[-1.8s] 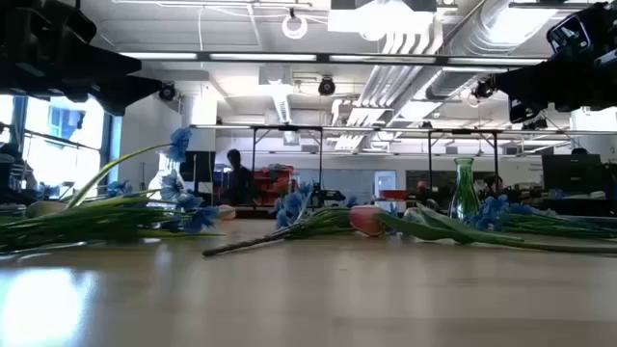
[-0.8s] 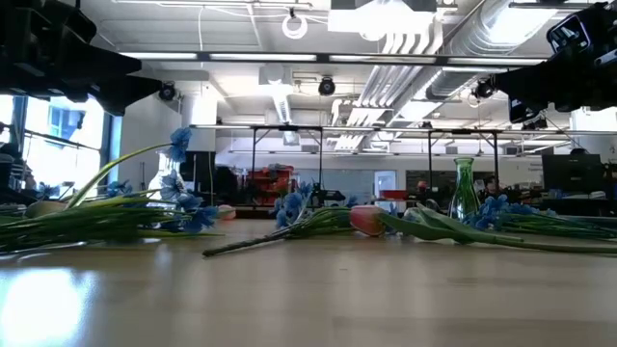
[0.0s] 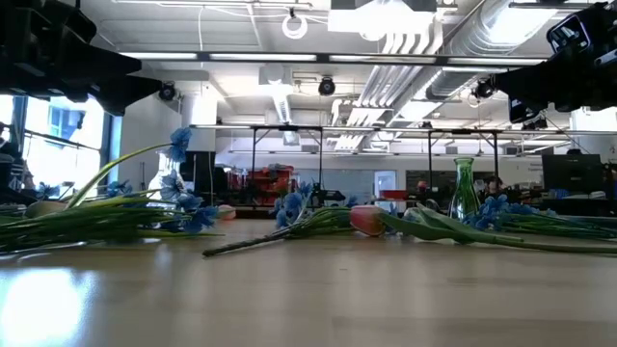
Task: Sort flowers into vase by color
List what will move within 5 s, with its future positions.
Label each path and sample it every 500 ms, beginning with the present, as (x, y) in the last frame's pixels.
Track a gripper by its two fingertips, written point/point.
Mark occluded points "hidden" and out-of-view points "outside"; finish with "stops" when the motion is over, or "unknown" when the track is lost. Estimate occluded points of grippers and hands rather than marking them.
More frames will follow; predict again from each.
pale pink tulip: (447, 219) (447, 219) (447, 219) (447, 219) (447, 219) (447, 219) (447, 219) (447, 219) (447, 219) (423, 198) (421, 127)
robot's left gripper: (161, 85)/(142, 67) (161, 89)/(143, 64) (163, 88)/(147, 68) (163, 88)/(147, 67) (164, 89)/(150, 68) (156, 81)/(134, 63) (157, 94)/(152, 90) (157, 104)/(157, 104) (158, 99)/(158, 99) stops
robot's right gripper: (493, 84)/(493, 84) (493, 84)/(493, 84) (493, 84)/(493, 84) (492, 84)/(492, 84) (480, 67)/(480, 67) (464, 40)/(464, 40) (446, 105)/(446, 106) (444, 208)/(459, 208) (434, 226)/(447, 227) (433, 229)/(434, 229) (386, 79)/(386, 79)

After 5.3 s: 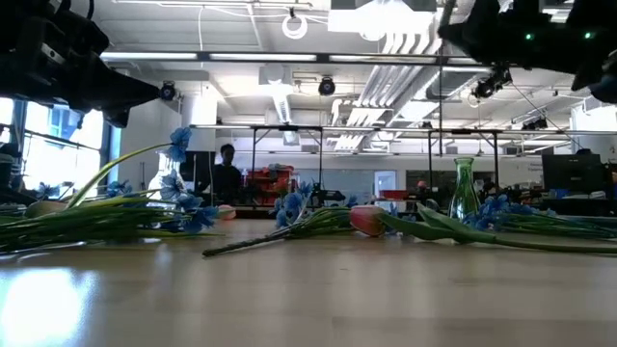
pale pink tulip: (445, 60) (469, 58) (463, 87) (459, 113) (462, 124) (465, 134) (468, 143) stops
robot's right gripper: (439, 32)/(439, 32) (464, 41)/(464, 41) (452, 69)/(453, 69) (447, 86)/(458, 87) (456, 91)/(481, 90) (424, 78)/(445, 82) (409, 104)/(426, 119) (542, 203)/(576, 202) (578, 221)/(602, 213) (579, 232)/(595, 226) (573, 222)/(588, 217)

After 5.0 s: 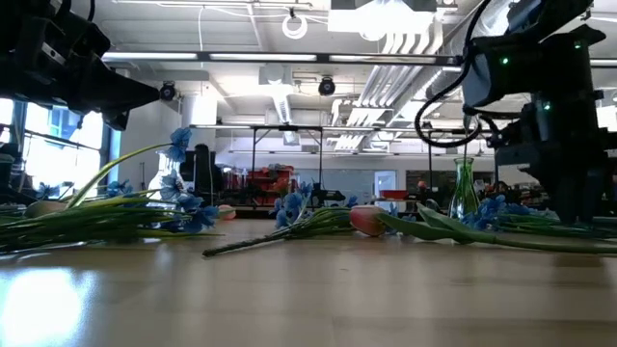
blue flower bunch: (542, 222) (544, 221) (546, 220) (457, 191) (402, 113) (348, 35) (325, 10) (324, 21) (322, 31) (300, 39) (212, 39)
robot's left gripper: (159, 96)/(159, 96) (159, 96)/(158, 96) (158, 97)/(158, 97) (159, 95)/(159, 95) (165, 41)/(165, 41) (214, 53)/(214, 52) (287, 74)/(283, 61) (333, 52)/(331, 34) (338, 48)/(337, 41) (314, 84)/(314, 84) (202, 68)/(202, 68)
robot's right gripper: (573, 222)/(588, 217) (578, 224)/(604, 216) (602, 249)/(615, 244) (466, 200)/(467, 200) (345, 17)/(345, 17) outside outside (322, 17)/(323, 17) (319, 28)/(320, 30) (347, 13)/(356, 27) (345, 54)/(353, 66)

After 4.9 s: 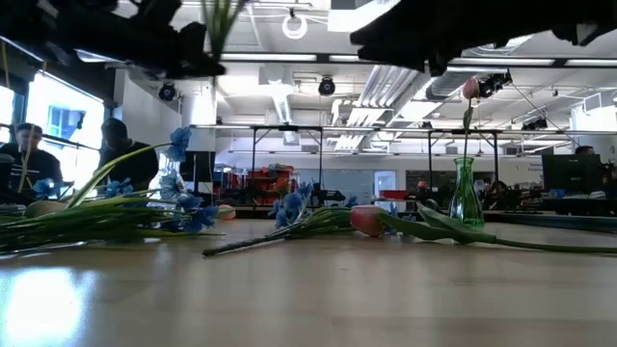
blue flower bunch: (218, 34) (186, 58) (184, 71) (188, 81) (180, 111) (180, 126) stops
pink tulip with broad leaves: (465, 230) (465, 230) (465, 230) (465, 230) (465, 230) (465, 230) (465, 230) (465, 230) (451, 228) (449, 94) (452, 40)
robot's left gripper: (220, 71)/(220, 71) (184, 91)/(184, 91) (180, 104)/(181, 104) (181, 114)/(184, 114) (169, 118)/(182, 120) (149, 105)/(165, 106) (151, 68)/(163, 63) (191, 40)/(184, 16) (206, 31)/(189, 6) (225, 40)/(206, 23) (236, 46)/(220, 31)
robot's right gripper: (351, 42)/(359, 55) (334, 65)/(343, 76) (333, 63)/(341, 74) (333, 63)/(341, 74) (333, 63)/(341, 75) (341, 74)/(350, 84) (407, 124)/(410, 137) (484, 243)/(482, 245) (474, 244)/(474, 244) (413, 66)/(413, 66) (449, 36)/(449, 36)

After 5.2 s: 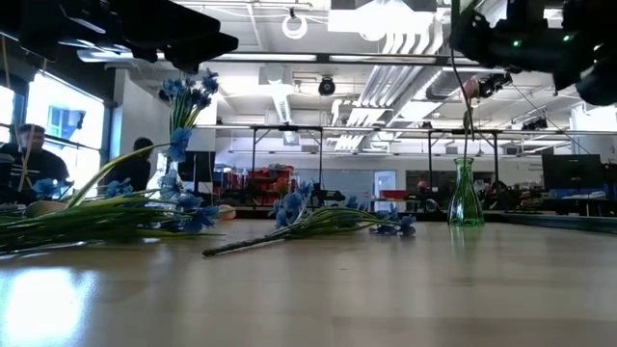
pink tulip with broad leaves: (455, 40) (459, 63) (458, 93) (455, 135) stops
blue flower bunch: (69, 204) (69, 204) (69, 204) (69, 204) (69, 204) (69, 204) (69, 204) (69, 204) (68, 203) (66, 202) (94, 207)
robot's left gripper: (237, 42)/(221, 27) (237, 42)/(221, 27) (237, 42)/(221, 27) (237, 43)/(221, 28) (237, 44)/(220, 28) (240, 52)/(229, 40) (237, 96)/(240, 86) (145, 159)/(158, 154) (29, 189)/(53, 192) (23, 207)/(51, 217) (80, 211)/(100, 216)
robot's right gripper: (450, 40)/(450, 40) (454, 67)/(454, 67) (451, 77)/(452, 77) (436, 100)/(450, 105) (451, 102)/(468, 106) (440, 115)/(454, 125) (412, 133)/(420, 147) (395, 151)/(404, 159) (401, 196)/(407, 199) (385, 174)/(389, 179) (385, 173)/(388, 177)

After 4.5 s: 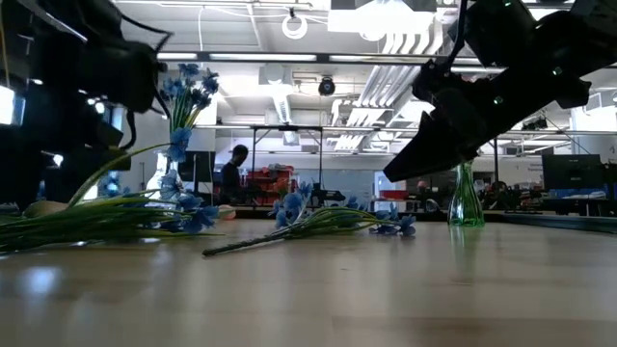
blue flower bunch: (66, 202) (94, 207) (107, 208) (108, 206) (139, 161) (170, 116) (184, 112) (172, 172) (172, 207) stops
peach pink tulip: (24, 214) (34, 215) (39, 216) (39, 216) (68, 199) (98, 183) (118, 173) (125, 173) (133, 220) stops
robot's left gripper: (23, 207)/(51, 217) (80, 211)/(100, 216) (91, 190)/(105, 196) (80, 216)/(98, 222) (99, 225)/(107, 227) (160, 155)/(160, 155) (172, 115)/(172, 115) (136, 171)/(143, 170) (132, 179)/(143, 181) (133, 208)/(145, 211) (128, 223)/(135, 227)

